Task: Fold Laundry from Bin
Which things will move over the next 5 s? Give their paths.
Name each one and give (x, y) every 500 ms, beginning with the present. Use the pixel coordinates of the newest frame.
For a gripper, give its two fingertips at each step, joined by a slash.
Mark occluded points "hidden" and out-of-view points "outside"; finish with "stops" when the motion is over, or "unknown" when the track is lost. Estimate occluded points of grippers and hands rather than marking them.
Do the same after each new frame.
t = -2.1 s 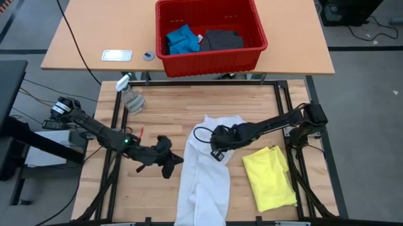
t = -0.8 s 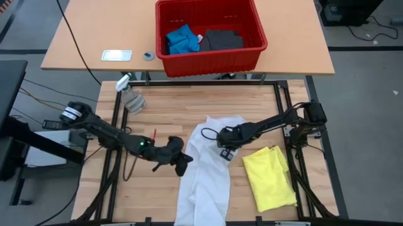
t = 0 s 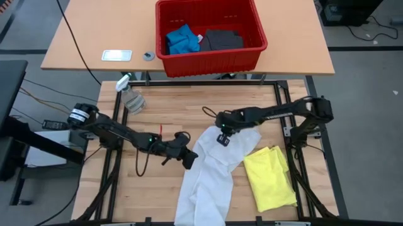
white garment: (213, 171) (213, 170) (213, 170) (211, 170) (209, 168) (206, 167) (203, 167) stops
robot's left gripper: (197, 155)/(198, 156) (199, 173)/(201, 174) (202, 174)/(203, 175) (210, 169)/(210, 171) (206, 175)/(207, 177) (201, 181)/(202, 183) (201, 182)/(202, 184) (196, 168)/(196, 168) (190, 159)/(191, 160) (178, 151)/(178, 152) (175, 159)/(175, 159)
robot's right gripper: (223, 131)/(223, 131) (221, 135)/(221, 135) (220, 128)/(222, 126) (229, 129)/(229, 129) (226, 127)/(226, 127) (214, 126)/(214, 126) (193, 107)/(193, 107) (198, 118)/(198, 118) (198, 132)/(198, 132) (197, 148)/(197, 148) (195, 159)/(195, 159)

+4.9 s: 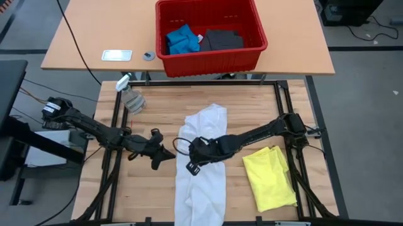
robot's left gripper: (175, 157)/(176, 158) (174, 159)/(174, 160) (178, 146)/(178, 148) (180, 134)/(181, 136) (181, 136)/(183, 138) (180, 147)/(182, 148) (183, 145)/(185, 146) (184, 147)/(186, 148) (185, 139)/(186, 140) (184, 136)/(186, 138) (184, 131)/(186, 133)
robot's right gripper: (195, 159)/(195, 159) (205, 157)/(205, 157) (208, 145)/(209, 145) (208, 131)/(208, 131) (216, 126)/(216, 126) (227, 124)/(227, 123) (226, 118)/(226, 118) (226, 117)/(226, 117) (211, 120)/(211, 120) (212, 129)/(212, 129) (213, 141)/(213, 140)

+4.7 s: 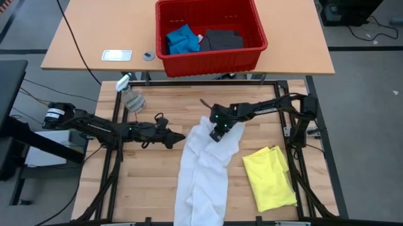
white garment: (206, 169) (206, 169) (206, 169) (206, 169) (206, 169) (205, 168) (205, 168) (205, 168) (204, 168) (195, 168) (193, 168)
robot's left gripper: (184, 136)/(186, 138) (185, 129)/(186, 130) (187, 128)/(188, 130) (185, 124)/(186, 127) (185, 132)/(187, 135) (184, 128)/(185, 131) (183, 130)/(185, 133) (183, 129)/(184, 132) (183, 122)/(184, 125) (184, 122)/(185, 125) (175, 127)/(178, 130)
robot's right gripper: (215, 135)/(215, 135) (210, 138)/(210, 138) (204, 132)/(205, 132) (214, 123)/(214, 123) (210, 131)/(210, 131) (206, 132)/(206, 132) (195, 142)/(195, 142) (207, 134)/(207, 134) (214, 134)/(214, 134) (195, 134)/(195, 134) (185, 134)/(185, 134)

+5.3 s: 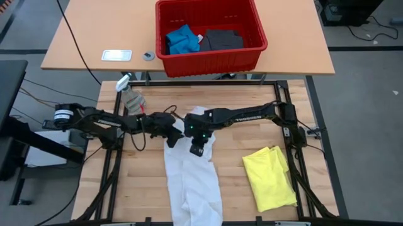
white garment: (193, 168) (192, 167) (181, 161) (181, 161) (193, 159) (203, 159) (200, 165) (198, 167) (195, 168) (192, 168) (189, 164)
robot's left gripper: (182, 133)/(184, 136) (179, 138)/(182, 141) (166, 127)/(169, 128) (161, 124)/(164, 126) (161, 129)/(164, 131) (163, 146)/(166, 147) (159, 164)/(161, 164) (169, 154)/(172, 155) (150, 151)/(154, 152) (139, 149)/(142, 151) (139, 149)/(142, 151)
robot's right gripper: (193, 148)/(193, 148) (197, 152)/(197, 152) (198, 155)/(198, 155) (195, 166)/(195, 166) (221, 149)/(221, 149) (225, 127)/(225, 127) (218, 148)/(218, 148) (218, 152)/(218, 152) (215, 160)/(215, 160) (223, 182)/(223, 182) (225, 159)/(225, 159)

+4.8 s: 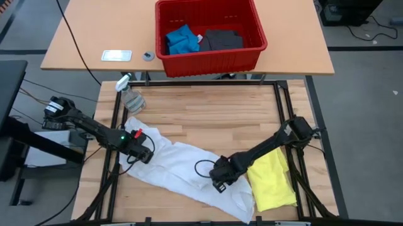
white garment: (190, 169) (189, 157) (189, 145) (189, 140) stops
robot's left gripper: (139, 149)/(142, 151) (140, 148)/(143, 150) (140, 150)/(144, 150) (148, 148)/(152, 147) (165, 138)/(168, 138) (180, 135)/(182, 136) (176, 144)/(178, 147) (167, 147)/(170, 149) (167, 146)/(170, 148) (166, 149)/(167, 150) (165, 151)/(167, 152)
robot's right gripper: (229, 178)/(229, 178) (225, 135)/(225, 135) (238, 118)/(238, 118) (250, 123)/(250, 123) (244, 127)/(244, 127) (226, 133)/(226, 133) (216, 133)/(216, 132) (213, 147)/(215, 139) (219, 134)/(219, 133) (243, 116)/(243, 116) (247, 142)/(248, 139)

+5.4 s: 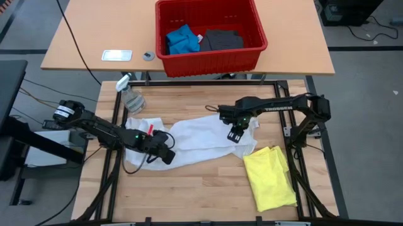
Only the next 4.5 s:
robot's left gripper: (168, 151)/(169, 152) (169, 141)/(170, 142) (176, 146)/(177, 147) (177, 148)/(178, 149) (174, 155)/(175, 156) (169, 152)/(170, 153) (169, 151)/(170, 152) (169, 149)/(170, 149) (165, 147)/(167, 148) (165, 147)/(167, 148)
robot's right gripper: (238, 135)/(240, 130) (237, 126)/(240, 122) (235, 131)/(238, 128) (230, 143)/(232, 140) (224, 166)/(225, 164) (226, 153)/(227, 151) (247, 130)/(249, 128) (247, 132)/(248, 130) (249, 127)/(251, 126) (246, 131)/(253, 130)

